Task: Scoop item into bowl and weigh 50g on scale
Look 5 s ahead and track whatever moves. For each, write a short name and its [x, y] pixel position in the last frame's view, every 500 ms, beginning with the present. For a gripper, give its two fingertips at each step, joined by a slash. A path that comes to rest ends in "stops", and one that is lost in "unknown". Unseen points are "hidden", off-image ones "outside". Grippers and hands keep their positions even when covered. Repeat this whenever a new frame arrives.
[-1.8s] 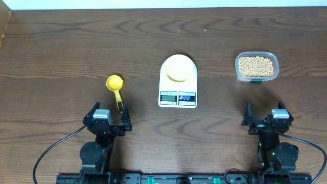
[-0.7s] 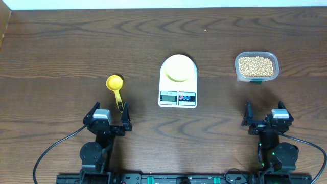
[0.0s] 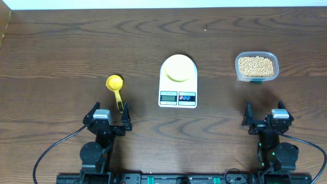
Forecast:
robot's left gripper: [100, 103]/[126, 104] [99, 102]/[126, 104] [96, 99]/[124, 100] [94, 87]/[123, 88] [90, 80]/[120, 80] [88, 72]/[118, 73] [84, 63]/[114, 62] [82, 61]/[108, 56] [80, 62]/[106, 56] [81, 67]/[106, 61] [87, 73]/[110, 67]

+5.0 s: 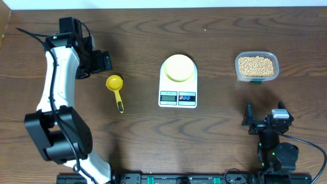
robot's left gripper: [87, 73]/[110, 67] [90, 78]/[113, 73] [92, 84]/[114, 79] [92, 82]/[114, 77] [94, 88]/[116, 83] [94, 87]/[115, 82] [94, 86]/[115, 81] [94, 86]/[115, 81] [94, 85]/[115, 80] [95, 88]/[116, 84] [95, 87]/[116, 83]

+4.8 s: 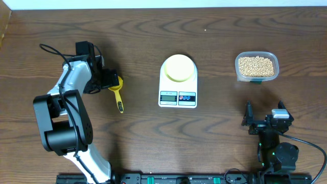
robot's left gripper: [95, 87]/[116, 83] [95, 88]/[116, 84] [96, 90]/[117, 85] [96, 90]/[117, 85] [96, 90]/[117, 85] [97, 90]/[116, 85] [101, 89]/[111, 86] [104, 88]/[109, 87] stops

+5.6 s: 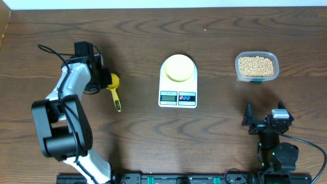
yellow measuring scoop: [113, 88] [110, 76] [106, 63] [103, 53] [104, 54] [104, 56] [105, 57] [104, 56] [103, 54] stops
robot's left gripper: [104, 84]/[105, 83] [97, 67]/[98, 67] [90, 51]/[90, 51] [90, 54]/[91, 53] stops
robot's right gripper: [248, 102]/[278, 102] [248, 102]/[278, 102] [248, 102]/[278, 102] [248, 102]/[278, 102] [248, 102]/[278, 102] [248, 102]/[278, 102] [249, 102]/[278, 102] [252, 98]/[283, 99] [258, 95]/[292, 95] [256, 84]/[290, 83] [240, 62]/[270, 53]

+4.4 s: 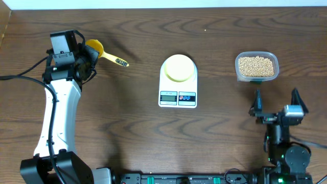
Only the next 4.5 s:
yellow measuring scoop: [103, 53] [103, 53] [103, 52] [108, 48] [115, 43] [122, 39] [130, 36] [142, 33] [155, 29] [165, 28]
robot's left gripper: [91, 56]/[91, 55] [91, 56]/[91, 55] [91, 56]/[91, 55] [96, 54]/[96, 53] [107, 46]/[107, 45] [109, 45]/[109, 44] [121, 41]/[121, 40] [132, 39]/[133, 38] [146, 33]/[146, 32] [158, 31]/[158, 30]
robot's right gripper: [258, 88]/[292, 88] [244, 66]/[276, 59] [226, 54]/[249, 40] [218, 53]/[232, 39] [215, 44]/[223, 32] [214, 41]/[222, 33] [191, 43]/[198, 37] [185, 43]/[192, 38] [187, 37]/[192, 31] [189, 34]/[191, 29]

